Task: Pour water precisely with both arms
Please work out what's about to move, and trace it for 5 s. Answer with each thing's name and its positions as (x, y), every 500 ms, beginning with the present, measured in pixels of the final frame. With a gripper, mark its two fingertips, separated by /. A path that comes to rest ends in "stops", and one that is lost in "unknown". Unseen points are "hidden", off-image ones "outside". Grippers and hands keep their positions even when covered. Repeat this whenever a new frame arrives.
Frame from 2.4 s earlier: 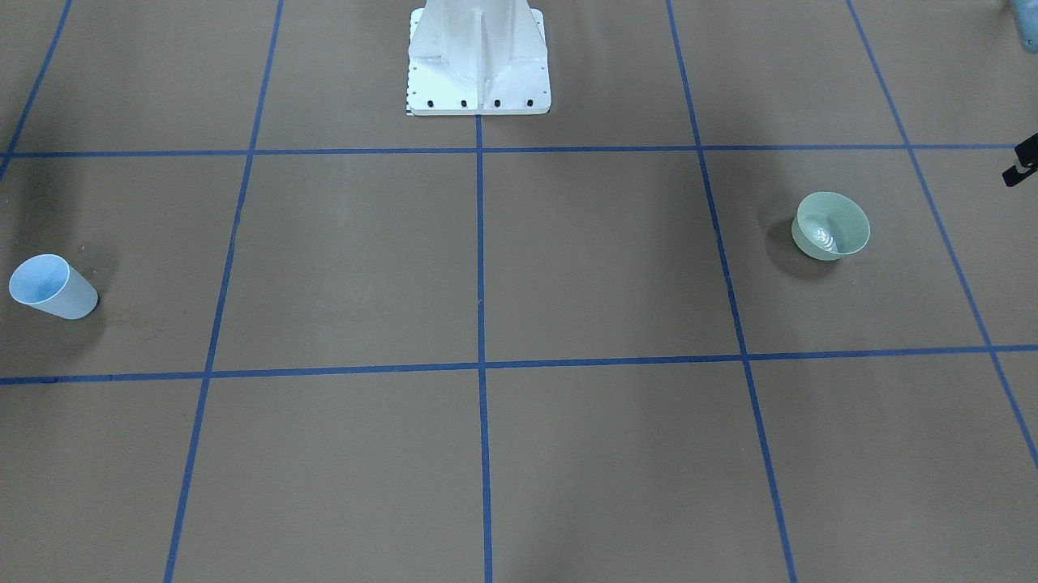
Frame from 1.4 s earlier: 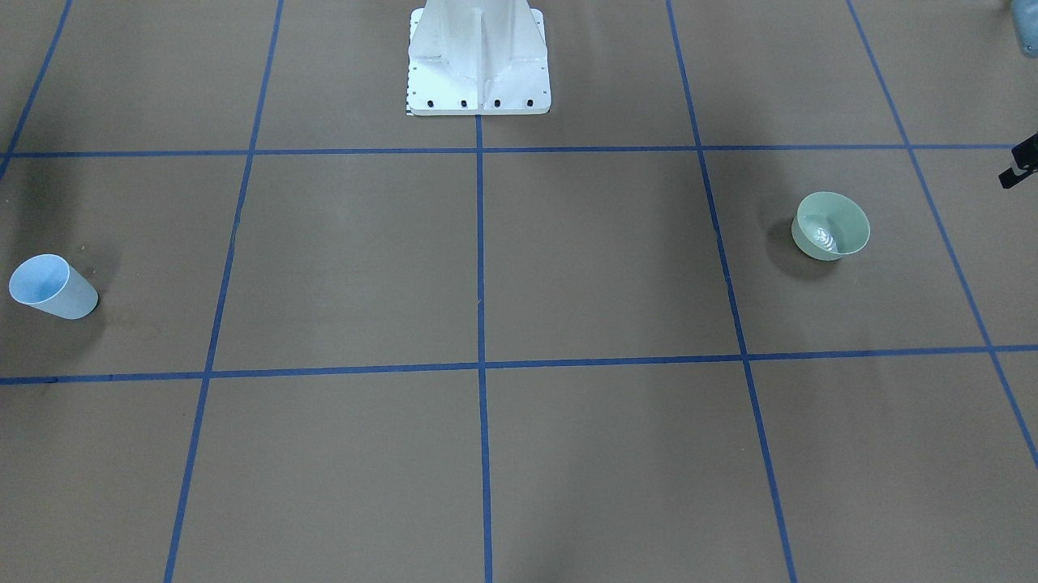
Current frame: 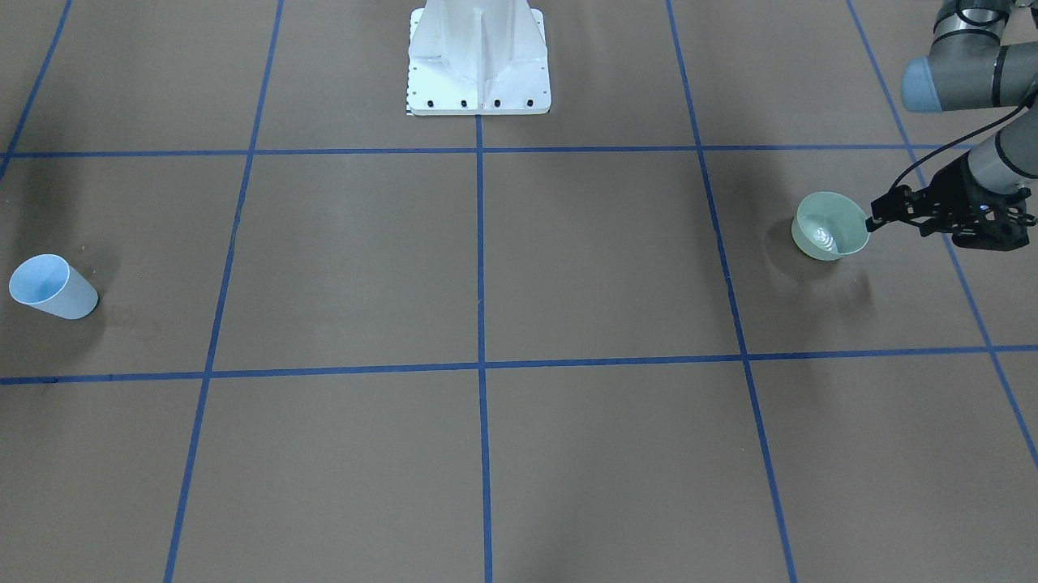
pale green bowl: (830, 227) (830, 227) (825, 227) (764, 234) (703, 240) (612, 244) (508, 243) (499, 244) (490, 244) stops
robot's left gripper: (919, 234)/(869, 228) (896, 231)/(848, 225) (880, 231)/(842, 225) (856, 233)/(855, 232) (806, 249)/(805, 249) (636, 237)/(635, 237) (533, 242)/(532, 242) (521, 241)/(520, 241) (518, 241)/(516, 241) (517, 241)/(516, 241) (518, 237)/(504, 236)

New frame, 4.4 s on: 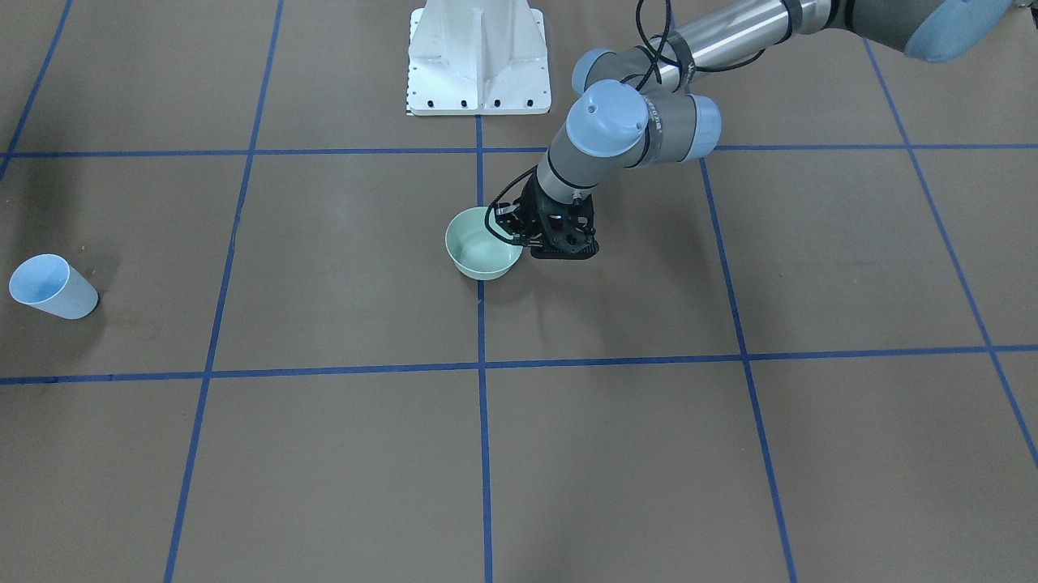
robot's left gripper: (517, 241)/(516, 241) (515, 239)/(512, 239) (521, 233)/(487, 230) (556, 232)/(503, 228) (587, 231)/(535, 228) (590, 233)/(538, 231) stops
robot's right gripper: outside outside outside outside outside (30, 226)/outside (39, 228)/outside (56, 241)/outside (73, 249)/(12, 278) (88, 266)/(27, 295) (91, 274)/(30, 303)

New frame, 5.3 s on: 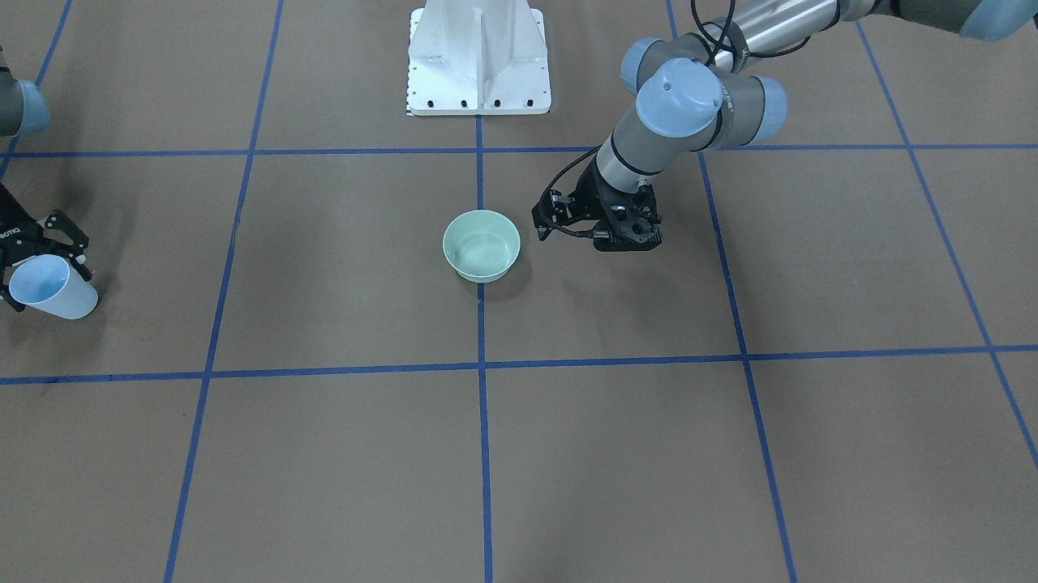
light blue cup: (54, 287) (54, 288) (54, 288) (54, 288) (58, 291) (82, 304) (127, 315) (221, 310) (305, 271) (389, 232) (416, 222)
robot's left gripper: (592, 236)/(541, 236) (592, 236)/(541, 236) (592, 237)/(541, 236) (592, 237)/(541, 236) (592, 237)/(541, 236) (591, 236)/(540, 235) (594, 237)/(542, 236) (641, 256)/(590, 256) (707, 268)/(656, 267) (736, 274)/(684, 273) (740, 274)/(688, 274)
robot's right gripper: (87, 280)/(24, 308) (83, 283)/(20, 311) (86, 282)/(23, 308) (88, 282)/(27, 310) (87, 284)/(30, 310) (95, 293)/(48, 316) (145, 319)/(99, 342) (265, 309)/(215, 331) (392, 255)/(349, 272) (427, 226)/(394, 241) (435, 221)/(410, 235)

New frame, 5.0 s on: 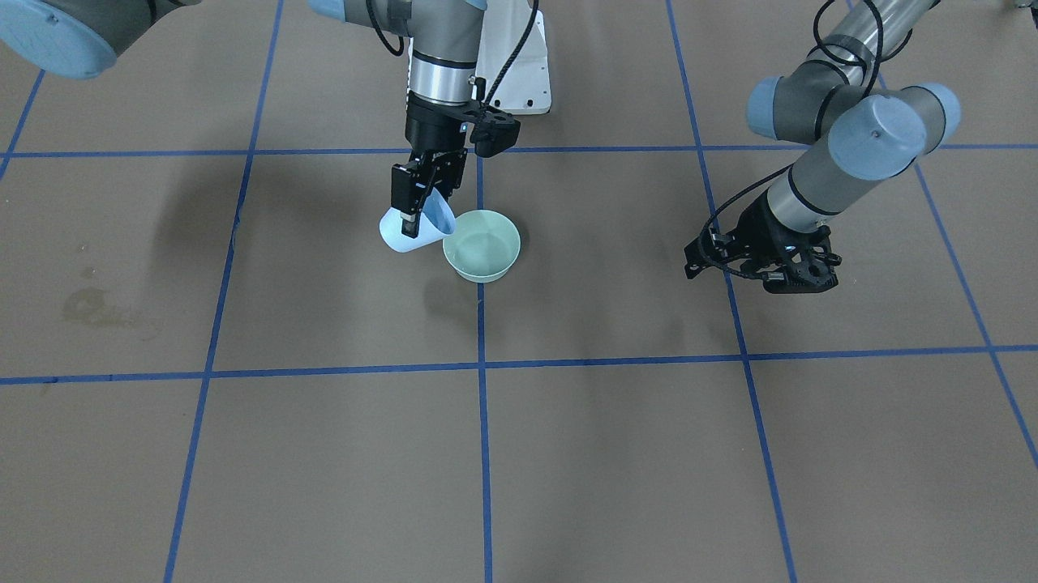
light blue cup: (417, 222) (420, 226) (424, 219) (430, 212) (434, 209) (432, 206) (413, 207) (353, 216) (293, 225) (217, 241) (98, 272)
robot's right gripper: (436, 221)/(411, 235) (435, 226)/(418, 240) (437, 223)/(426, 235) (441, 214)/(436, 226) (442, 214)/(441, 226) (434, 209)/(435, 221) (438, 210)/(438, 222) (428, 205)/(412, 212) (368, 214)/(325, 222) (245, 253)/(190, 258) (82, 293)/(25, 290)

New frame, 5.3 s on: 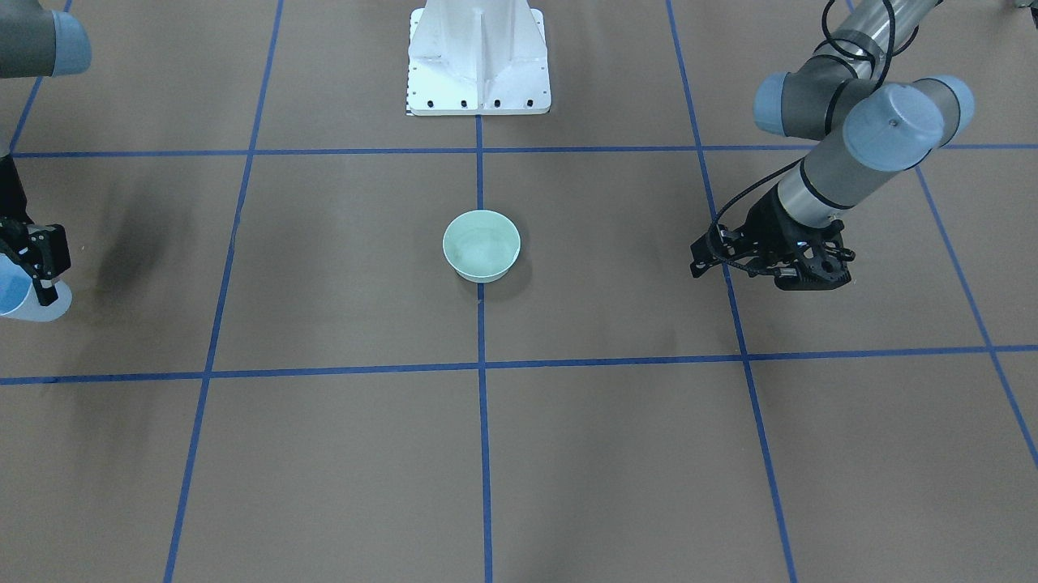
light blue cup: (26, 291) (14, 296) (29, 293) (46, 289) stops
robot's left gripper: (746, 273)/(694, 273) (745, 272)/(694, 272) (746, 269)/(694, 268) (747, 269)/(695, 268) (746, 268)/(695, 267) (746, 266)/(694, 265) (744, 266)/(693, 265) (689, 256)/(638, 258) (587, 228)/(535, 229) (538, 227)/(488, 228) (528, 232)/(496, 233)
robot's right gripper: (48, 301)/outside (30, 306)/outside (56, 303)/(11, 305) (73, 298)/(28, 302) (77, 296)/(20, 300) (74, 288)/(13, 294) (62, 268)/outside (27, 259)/outside outside outside outside

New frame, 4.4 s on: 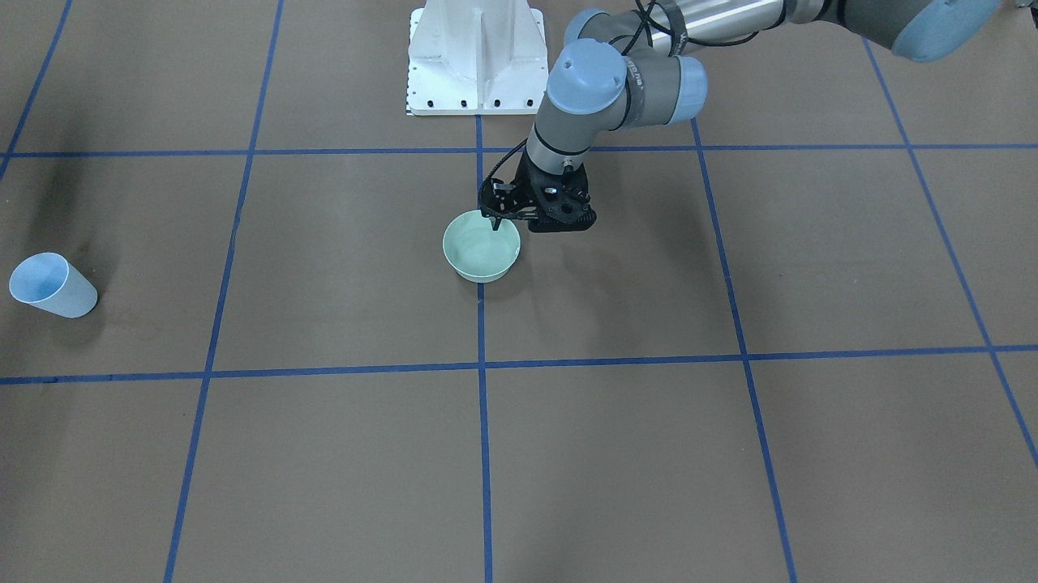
pale green bowl: (482, 246) (481, 243) (481, 240) (516, 236) (644, 230) (772, 238) (844, 245) (853, 248) stops
robot's left gripper: (543, 225)/(491, 227) (533, 230)/(490, 232) (519, 235)/(506, 236) (526, 234)/(525, 234) (666, 228)/(665, 227) (813, 244)/(812, 244) (874, 252)/(873, 251) (883, 252)/(882, 252) (912, 257)/(894, 253) (1018, 250)/(971, 239) outside/(1026, 234)

